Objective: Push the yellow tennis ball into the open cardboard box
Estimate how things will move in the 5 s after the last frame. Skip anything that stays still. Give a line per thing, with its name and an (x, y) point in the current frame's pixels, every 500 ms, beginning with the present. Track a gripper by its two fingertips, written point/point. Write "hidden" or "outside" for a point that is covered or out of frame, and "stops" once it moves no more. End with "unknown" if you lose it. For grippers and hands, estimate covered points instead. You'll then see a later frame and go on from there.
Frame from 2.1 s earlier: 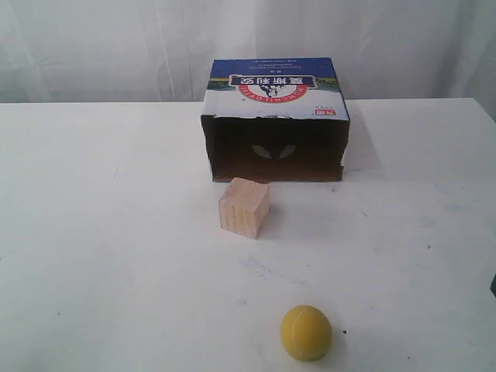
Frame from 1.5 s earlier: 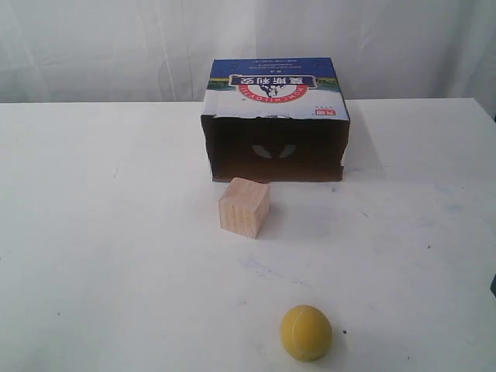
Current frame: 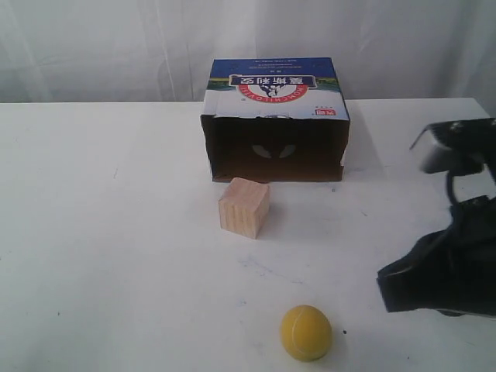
yellow tennis ball: (306, 333) (306, 333) (306, 333) (309, 326) (316, 308) (319, 270) (301, 227) (286, 193) hidden hidden (237, 131)
robot's right gripper: (382, 287)/(382, 287) (304, 304)/(304, 304) (302, 330)/(302, 330) (311, 332)/(311, 332) (328, 263)/(328, 263) (315, 259)/(315, 259) (321, 253)/(321, 253) (296, 223)/(296, 223) (307, 135)/(307, 135) (329, 216)/(329, 216) (312, 229)/(312, 229)

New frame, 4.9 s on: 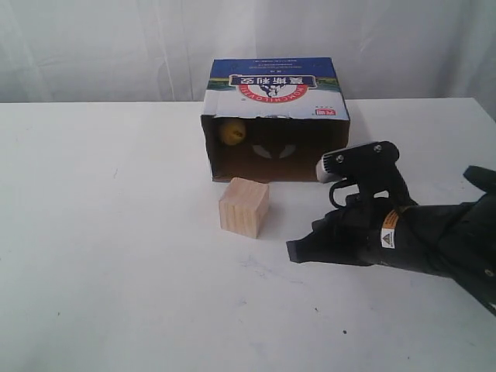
yellow tennis ball: (232, 131) (260, 133) (273, 124) (280, 113) (277, 115) (262, 119) (245, 124) (233, 122) (236, 113) stops
robot's right gripper: (314, 232)/(314, 232) (324, 199)/(324, 199) (395, 252)/(395, 252) (454, 279)/(454, 279) (483, 299)/(483, 299) (486, 303)/(486, 303) (486, 305)/(486, 305) (486, 305)/(486, 305) (494, 295)/(494, 295) stops

